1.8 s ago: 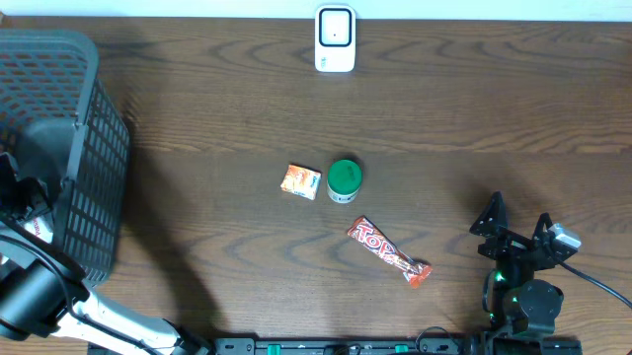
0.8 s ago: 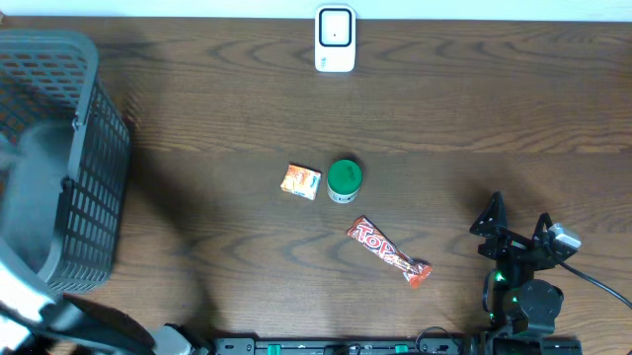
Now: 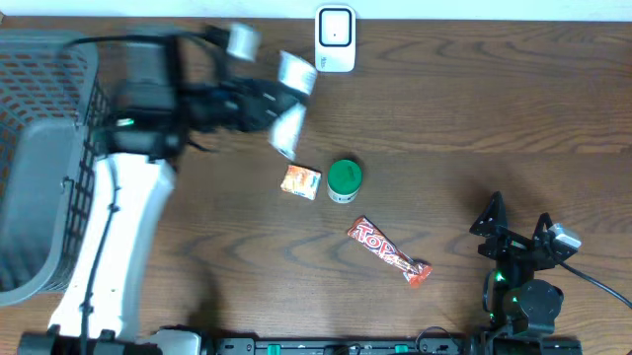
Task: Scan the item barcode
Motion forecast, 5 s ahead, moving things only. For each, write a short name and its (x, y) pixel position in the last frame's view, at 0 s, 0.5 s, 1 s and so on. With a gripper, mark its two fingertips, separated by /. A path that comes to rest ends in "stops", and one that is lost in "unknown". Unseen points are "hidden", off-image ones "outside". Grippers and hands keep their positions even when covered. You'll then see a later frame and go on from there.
white Panadol box: (292, 106) (346, 192) (391, 209) (390, 206) (388, 202) (389, 201) hidden hidden (387, 189) (384, 178) (383, 175)
green-lidded jar: (344, 181) hidden hidden hidden (339, 179) (337, 181) (336, 181) (336, 181) (334, 179) (323, 167) (321, 164)
robot's left gripper: (297, 100)/(308, 103) (346, 180)/(359, 193) (396, 197)/(405, 213) (402, 200)/(411, 216) (382, 170)/(398, 205) (379, 192)/(391, 221) (385, 210)/(388, 217) (383, 217)/(386, 224) (376, 210)/(380, 220) (351, 160)/(355, 169) (356, 136)/(368, 150)

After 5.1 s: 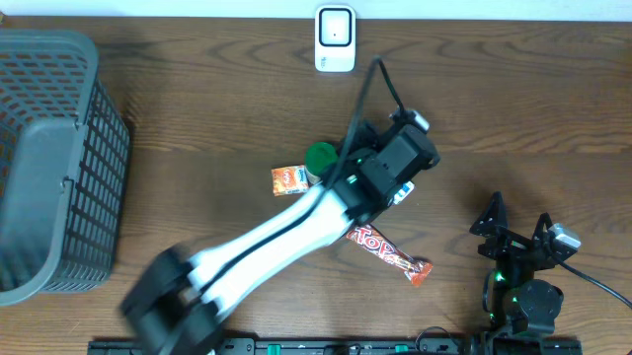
robot's left gripper: (361, 123)/(379, 140) (214, 43)/(276, 63) (82, 17)/(151, 27) (43, 84)/(131, 95) outside/(94, 196) outside/(79, 298) outside/(98, 253) outside/(101, 224) (45, 182)/(139, 187) (112, 175)/(179, 190) (142, 157)/(199, 168)
robot's right gripper: (496, 193)/(539, 211) (496, 193)/(539, 211) (496, 193)/(539, 211) (496, 193)/(539, 211) (496, 193)/(539, 211) (496, 193)/(539, 211) (496, 193)/(539, 211) (496, 193)/(539, 211) (498, 193)/(540, 211) (481, 189)/(527, 192) (441, 211)/(490, 194)

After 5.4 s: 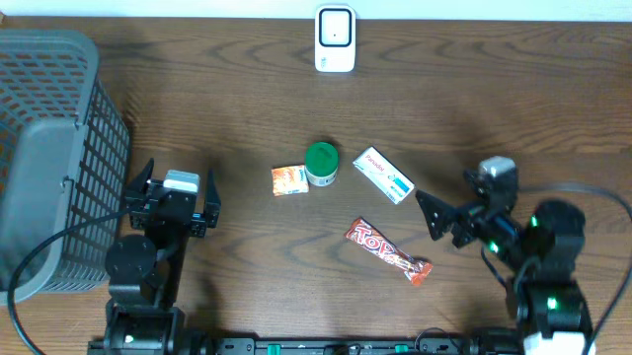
white Panadol box: (383, 175) (383, 175) (383, 175) (383, 175) (383, 175) (383, 175) (383, 175) (384, 175) (380, 182) (373, 187) (369, 180)
robot's left gripper: (154, 161)/(207, 171) (160, 169)/(210, 176) (166, 180)/(213, 187) (170, 190)/(216, 198) (173, 200)/(218, 208) stops
robot's right gripper: (420, 194)/(461, 174) (375, 183)/(415, 160) (372, 170)/(412, 148) (365, 179)/(400, 157) (366, 179)/(398, 157) (368, 182)/(395, 163) (366, 185)/(397, 163) (370, 174)/(390, 159) (366, 179)/(378, 171) (359, 184)/(369, 177) (358, 178)/(368, 173)

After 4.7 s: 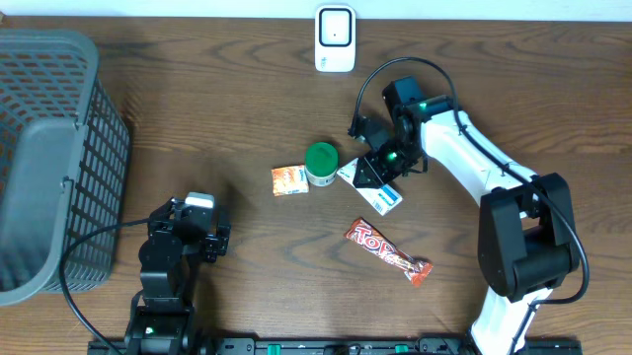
white Panadol box: (369, 186) (369, 177) (368, 170) (365, 156) (359, 130) (353, 101) (353, 100) (353, 100) (362, 117) (375, 144) (376, 163)
robot's right gripper: (357, 183)/(367, 177) (356, 173)/(365, 169) (357, 160)/(363, 159) (358, 145)/(365, 142) (340, 94)/(355, 85) (345, 49)/(373, 33) (336, 104)/(371, 81) (331, 107)/(360, 87) (348, 118)/(361, 111) (366, 148)/(382, 143) (345, 159)/(385, 146)

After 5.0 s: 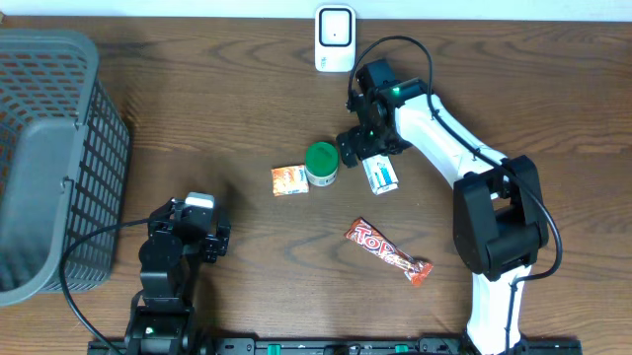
white Panadol box: (376, 165) (376, 165) (370, 166) (364, 167) (359, 163) (350, 139) (344, 87) (352, 33) hidden (338, 15) (330, 19)
robot's right gripper: (345, 158)/(385, 145) (352, 162)/(391, 148) (364, 155)/(375, 151) (341, 168)/(351, 165) (342, 152)/(347, 152) (338, 127)/(344, 125) (325, 78)/(334, 72) outside (329, 9)/(339, 1) (317, 2)/outside (318, 12)/(320, 2)

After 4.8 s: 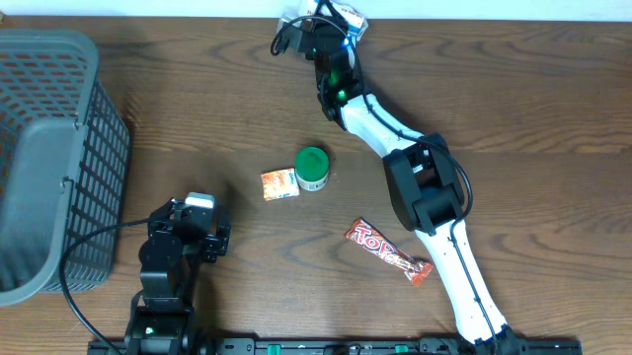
white Panadol box: (334, 17) (325, 22) (339, 51) (427, 108) (565, 160) (591, 217) stops
red TOP candy bar: (388, 251) (388, 251) (388, 251) (388, 251) (388, 251) (388, 251) (388, 251) (388, 251) (388, 251) (387, 257) (381, 230)
robot's right gripper: (319, 12)/(322, 2) (309, 19)/(310, 9) (322, 46)/(327, 34) (431, 95)/(444, 87) (576, 157)/(591, 161) (591, 167)/outside (505, 118)/(542, 141) (393, 192)/(431, 193) (379, 250)/(421, 244) (387, 261)/(396, 263) (351, 256)/(351, 256)

